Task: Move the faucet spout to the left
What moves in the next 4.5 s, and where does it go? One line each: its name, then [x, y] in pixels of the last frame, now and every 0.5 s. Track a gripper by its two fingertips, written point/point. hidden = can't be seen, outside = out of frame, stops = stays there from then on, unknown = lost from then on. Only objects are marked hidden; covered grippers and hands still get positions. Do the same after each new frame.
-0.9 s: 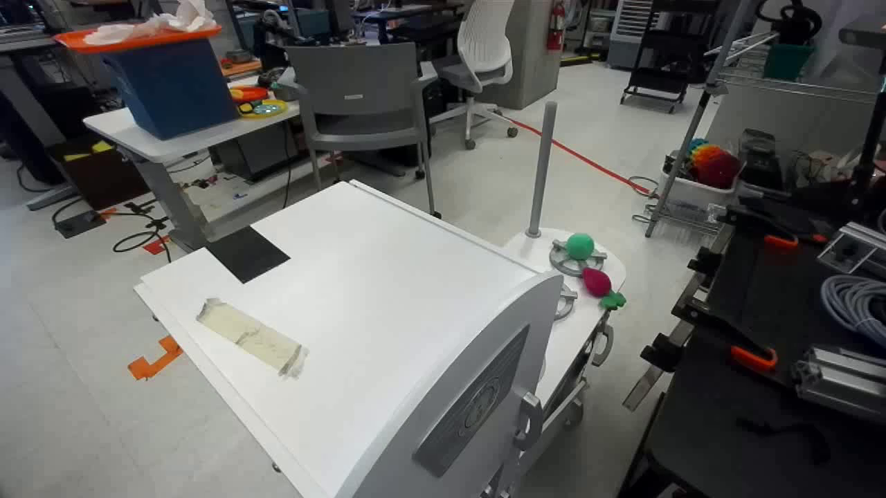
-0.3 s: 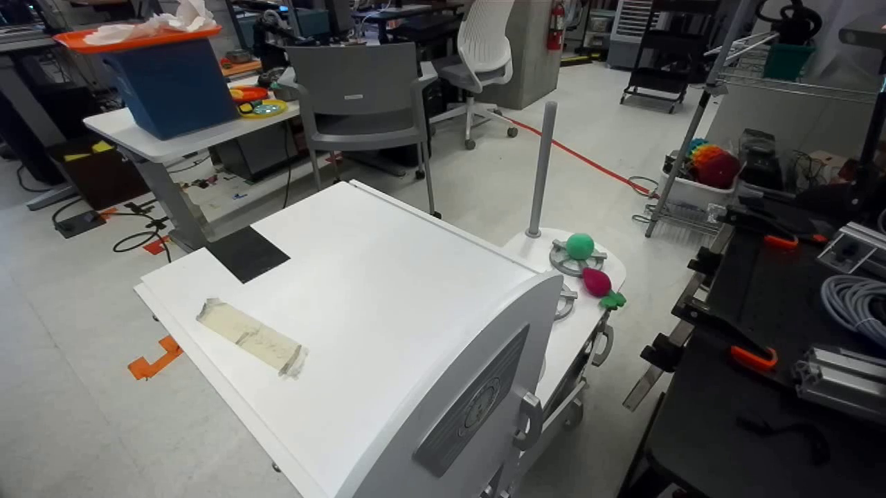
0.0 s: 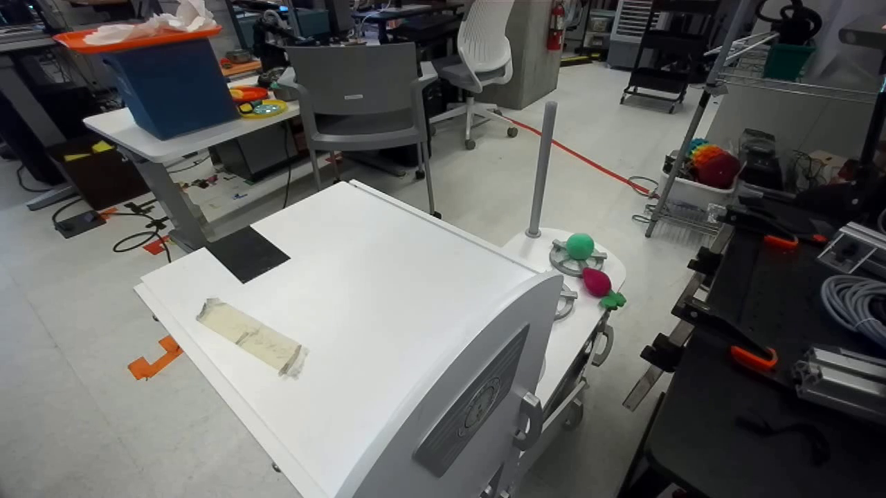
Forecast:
gripper: outside outside [621, 121]/[599, 146] [561, 195]/[544, 221] [523, 231]/[514, 259] [508, 258]/[508, 289] [491, 273]/[494, 304] [488, 296]/[495, 329] [492, 336]/[501, 372] [521, 306]/[513, 336]

